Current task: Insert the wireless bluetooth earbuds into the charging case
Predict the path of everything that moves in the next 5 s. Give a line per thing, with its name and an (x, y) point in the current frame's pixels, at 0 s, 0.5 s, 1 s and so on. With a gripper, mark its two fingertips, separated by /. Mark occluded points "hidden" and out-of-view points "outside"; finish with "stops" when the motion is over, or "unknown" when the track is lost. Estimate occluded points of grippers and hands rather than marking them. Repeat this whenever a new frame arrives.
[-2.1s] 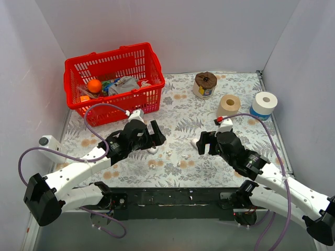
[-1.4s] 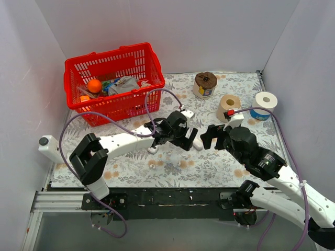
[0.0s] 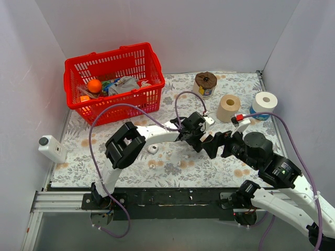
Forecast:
white charging case: (205, 138) (205, 138) (197, 142) (192, 145) (192, 145) hidden (192, 143) (194, 142) (198, 141) stops
robot's left gripper: (189, 137)/(202, 149) (187, 135)/(201, 146) (180, 129)/(197, 135) (191, 146)/(192, 146) (194, 152)/(195, 152) (192, 151)/(192, 151) (186, 145)/(187, 145) (173, 139)/(189, 140) (175, 137)/(192, 143) (168, 136)/(184, 139) (161, 137)/(178, 139)
robot's right gripper: (202, 144)/(217, 138) (202, 144)/(218, 138) (202, 145)/(217, 139) (202, 146)/(216, 142) (202, 146)/(217, 142) (202, 145)/(217, 141) (202, 146)/(217, 142) (202, 146)/(217, 142) (203, 145)/(218, 140) (211, 147)/(211, 147) (210, 143)/(210, 143)

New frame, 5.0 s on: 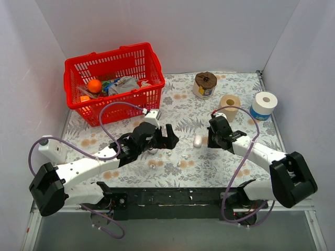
white charging case: (198, 141) (197, 141) (193, 142) (186, 146) (186, 146) hidden hidden hidden hidden hidden hidden
robot's left gripper: (162, 137)/(178, 139) (161, 139)/(177, 142) (161, 139)/(177, 143) (160, 142)/(176, 145) (158, 144)/(175, 144) (175, 144)/(194, 144) (173, 145)/(191, 147) (175, 145)/(193, 148) stops
robot's right gripper: (210, 143)/(210, 143) (204, 139)/(204, 139) (198, 137)/(198, 137) (186, 140)/(186, 140) (196, 124)/(201, 123) (216, 137)/(222, 137) (218, 141)/(224, 141) stops

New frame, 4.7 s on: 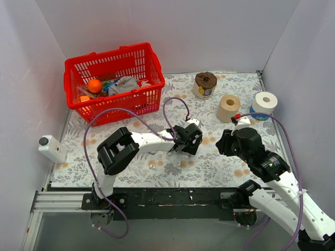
robot's left gripper: (177, 144)/(192, 149) (176, 144)/(190, 148) (171, 146)/(184, 150) (169, 139)/(180, 147) (170, 145)/(177, 159) (170, 144)/(177, 158) stops
robot's right gripper: (217, 143)/(222, 143) (217, 143)/(222, 143) (216, 143)/(222, 143) (203, 138)/(213, 136) (181, 142)/(193, 135) (170, 152)/(182, 143) (170, 150)/(183, 142) (172, 147)/(186, 140) (174, 143)/(187, 136) (172, 145)/(179, 141) (172, 145)/(174, 144)

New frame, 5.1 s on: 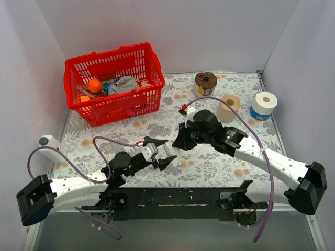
white charging case: (171, 150) (177, 142) (182, 141) (177, 146) (173, 150) (171, 151) (170, 152) (170, 151) (169, 151) (164, 149) (155, 149)
robot's left gripper: (168, 141)/(176, 155) (164, 136)/(178, 151) (172, 144)/(176, 161) (176, 150)/(177, 165) (175, 145)/(177, 160) (175, 147)/(177, 158) (175, 147)/(176, 161) (174, 149)/(176, 160) (175, 153)/(175, 158) (168, 153)/(169, 158) (160, 152)/(162, 156)
robot's right gripper: (174, 144)/(174, 144) (179, 136)/(179, 136) (184, 133)/(184, 133) (177, 138)/(177, 138) (173, 143)/(173, 143) (171, 144)/(171, 144) (170, 144)/(170, 144) (169, 145)/(169, 145) (169, 145)/(169, 144) (185, 128)/(197, 117) (189, 156)/(197, 151)

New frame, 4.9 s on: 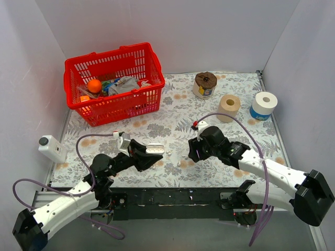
robot's right gripper: (189, 155)/(197, 150) (188, 156)/(195, 152) (189, 157)/(189, 157) (188, 159)/(188, 159) (187, 154)/(187, 154) (186, 150)/(186, 150) (186, 159)/(186, 159) (182, 156)/(182, 156) (183, 154)/(183, 154) (186, 153)/(186, 153) (184, 155)/(194, 150)

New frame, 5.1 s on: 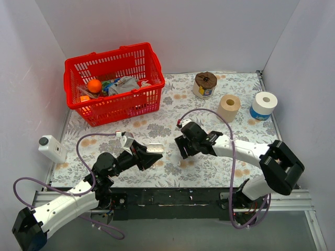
white charging case: (155, 149) (154, 147) (154, 147) (153, 147) (153, 147) (151, 146) (151, 146) (151, 146) (154, 143) (161, 131) (171, 115)
white earbud: hidden (185, 156) (185, 156) (185, 156) (185, 156) (185, 156) (185, 156) (185, 156) hidden hidden (178, 99)
robot's left gripper: (160, 151)/(162, 154) (160, 150)/(162, 154) (160, 150)/(162, 154) (160, 150)/(162, 154) (159, 150)/(161, 153) (157, 149)/(159, 152) (157, 149)/(159, 152) (157, 149)/(159, 152) (159, 147)/(161, 150) (168, 130)/(171, 133) (183, 113)/(186, 117)
robot's right gripper: (182, 154)/(193, 148) (181, 151)/(190, 149) (181, 150)/(187, 148) (181, 149)/(187, 148) (180, 149)/(187, 148) (182, 150)/(189, 149) (183, 151)/(187, 151) (184, 152)/(187, 151) (186, 139)/(188, 138) (184, 110)/(186, 109) (178, 101)/(181, 99)

